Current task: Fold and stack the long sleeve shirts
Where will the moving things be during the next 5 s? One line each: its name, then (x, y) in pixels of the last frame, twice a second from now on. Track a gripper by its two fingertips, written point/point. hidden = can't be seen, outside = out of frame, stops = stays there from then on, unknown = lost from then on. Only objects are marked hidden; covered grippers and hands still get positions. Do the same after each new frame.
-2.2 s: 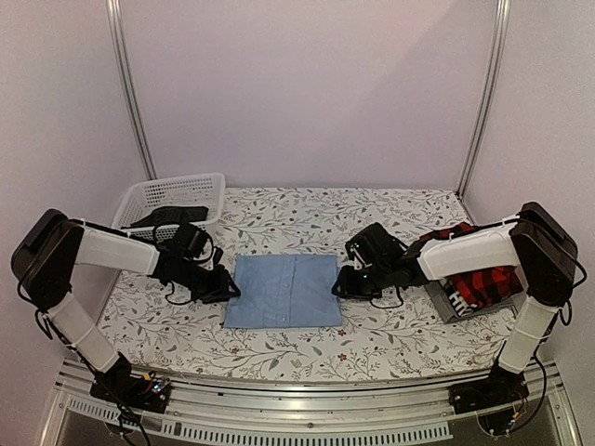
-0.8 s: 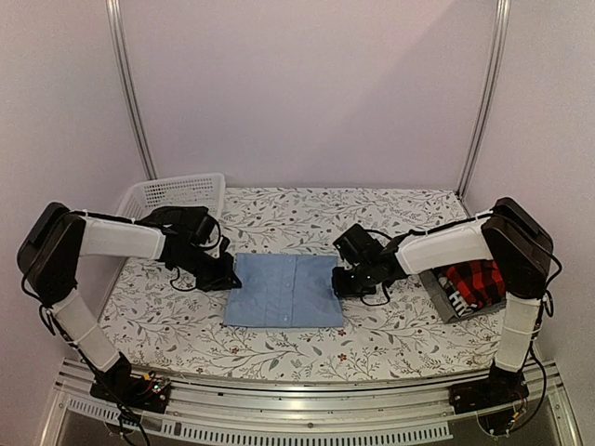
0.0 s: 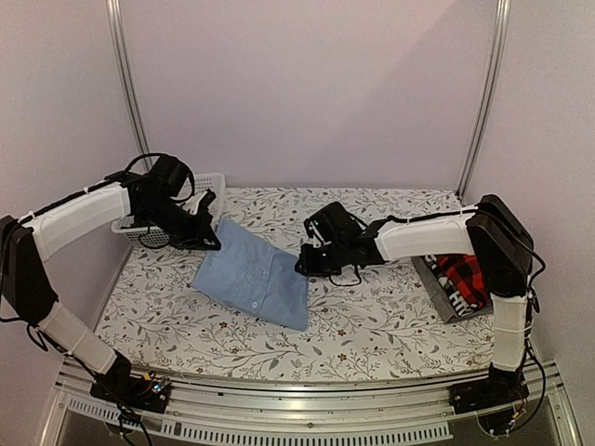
light blue button-up shirt: (254, 274) (232, 249) (231, 248) (247, 251) (270, 268) (276, 276) (276, 276) (276, 275) (279, 279) (283, 299) (283, 299)
robot's left gripper: (219, 248)/(219, 248) (223, 215)/(223, 215) (251, 215)/(251, 215) (269, 216)/(269, 216) (320, 243)/(334, 239) (251, 231)/(267, 225) (220, 266)/(235, 262) (231, 279)/(243, 274) (240, 267)/(241, 266) (219, 282)/(235, 278) (272, 289)/(278, 288)
robot's right gripper: (295, 270)/(299, 270) (258, 280)/(261, 280) (227, 278)/(230, 279) (263, 285)/(269, 287) (328, 262)/(346, 268) (314, 262)/(336, 265) (313, 276)/(334, 279) (305, 273)/(323, 274) (314, 277)/(315, 277) (328, 296)/(344, 296) (336, 272)/(361, 274)

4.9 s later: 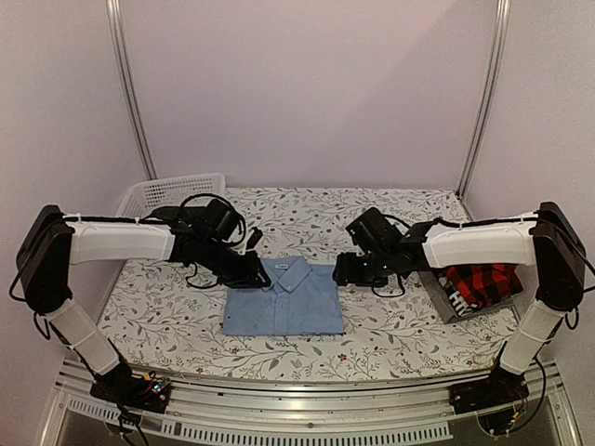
light blue button-up shirt: (283, 299) (275, 299) (244, 298) (229, 299) stops
red and black plaid shirt: (470, 266) (470, 266) (470, 266) (470, 266) (470, 266) (455, 265) (423, 263) (389, 266) stops
black shirt with white lettering: (465, 275) (465, 275) (465, 275) (465, 275) (465, 275) (451, 275) (418, 273) (386, 275) stops
folded grey shirt: (460, 282) (460, 282) (460, 282) (460, 282) (460, 282) (446, 282) (415, 281) (382, 284) (382, 288) stops
robot's left gripper: (263, 285)/(270, 284) (290, 302)/(294, 302) (246, 301)/(251, 300) (233, 301)/(239, 300) (242, 281)/(248, 280) (246, 277)/(252, 276) (247, 277)/(252, 276) (249, 279)/(254, 278) (250, 282)/(256, 281) stops
robot's right gripper: (334, 276)/(358, 278) (348, 262)/(384, 265) (379, 271)/(414, 272) (412, 282)/(436, 282) (423, 288)/(439, 288) (429, 287)/(430, 287) (378, 286)/(378, 285) (361, 321)/(366, 320) (364, 333)/(385, 332) (367, 345)/(392, 346) (394, 348)/(397, 349)

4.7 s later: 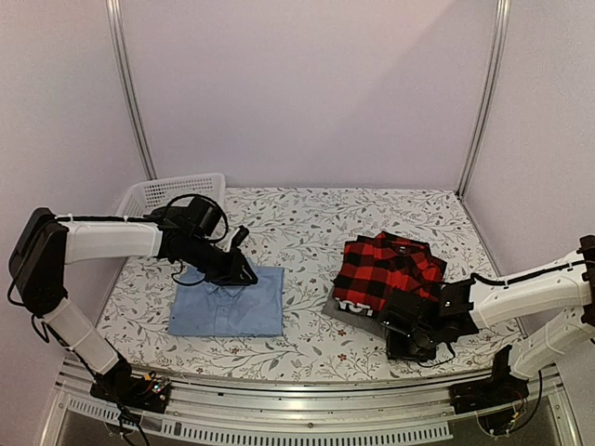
light blue button-up shirt: (228, 300) (228, 300) (228, 300) (228, 300) (228, 300) (235, 299) (248, 297) (248, 297) (248, 297) (252, 281) (257, 261)
red and black plaid shirt: (390, 273) (389, 268) (389, 261) (391, 257) stops
black shirt with white lettering: (386, 282) (387, 277) (388, 271) (390, 268) stops
folded grey shirt: (382, 291) (384, 286) (387, 281) stops
robot's left gripper: (252, 283)/(257, 282) (252, 283)/(257, 282) (246, 276)/(251, 275) (198, 265)/(205, 262) (159, 296)/(174, 286) (180, 305)/(194, 290) (193, 302)/(210, 288) (190, 307)/(204, 299) (198, 304)/(208, 299) (206, 301)/(206, 301) (213, 261)/(213, 261)
robot's right gripper: (387, 352)/(401, 354) (399, 334)/(401, 335) (414, 313)/(423, 317) (360, 296)/(378, 301) (287, 277)/(309, 279) (277, 291)/(299, 291) (287, 283)/(310, 284) (283, 284)/(307, 283) (277, 285)/(297, 282) (284, 282)/(284, 282) (286, 258)/(286, 258)

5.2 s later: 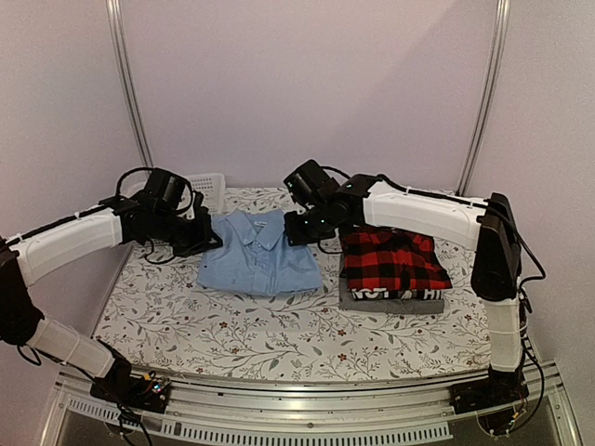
light blue button-up shirt: (258, 255) (336, 234) (369, 235) (384, 246) (398, 256) (398, 256) (398, 256) (398, 255) (399, 253) (407, 237) (424, 214)
red and black plaid shirt: (393, 257) (393, 257) (393, 257) (393, 257) (393, 257) (393, 257) (393, 257) (393, 257) (394, 255) (404, 240) (420, 218)
folded grey shirt: (390, 278) (390, 278) (390, 278) (390, 278) (390, 278) (390, 278) (390, 278) (390, 278) (391, 276) (401, 260) (418, 239)
robot's left gripper: (221, 245)/(222, 244) (298, 216)/(298, 216) (359, 225)/(359, 225) (362, 239)/(363, 239) (344, 253)/(356, 249) (304, 224)/(332, 215) (270, 217)/(301, 207) (253, 213)/(283, 202) (252, 214)/(281, 203) (249, 219)/(278, 207) (245, 216)/(274, 204)
robot's right gripper: (295, 235)/(295, 235) (376, 214)/(376, 214) (437, 224)/(437, 224) (446, 234)/(450, 234) (436, 226)/(458, 227) (386, 247)/(425, 247) (356, 306)/(398, 307) (349, 322)/(388, 326) (354, 311)/(391, 318) (367, 283)/(400, 293) (392, 255)/(421, 266)

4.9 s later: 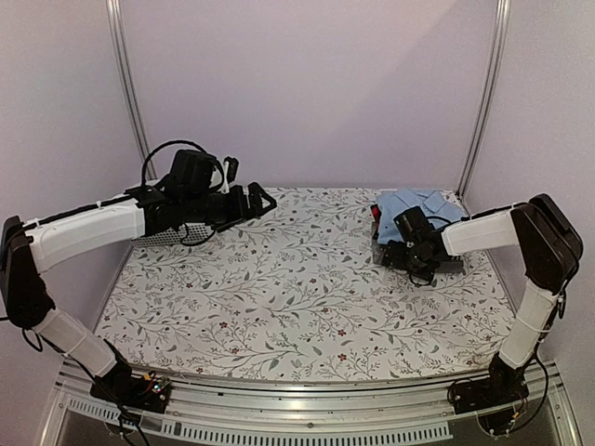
light blue button-up shirt: (423, 217) (428, 202) (430, 195) stops
red and black plaid shirt: (419, 221) (425, 207) (427, 200) stops
folded grey shirt: (416, 242) (424, 226) (426, 219) stops
robot's left gripper: (246, 216)/(275, 204) (241, 210)/(269, 196) (235, 210)/(263, 196) (234, 209)/(262, 196) (231, 214)/(259, 202) (223, 224)/(253, 217) (217, 218)/(247, 212) (215, 214)/(244, 209) stops
robot's right gripper: (388, 260)/(418, 271) (403, 241)/(430, 250) (402, 233)/(429, 240) (404, 236)/(433, 243) (381, 226)/(414, 232) (364, 221)/(398, 226) (375, 202)/(408, 210) stops

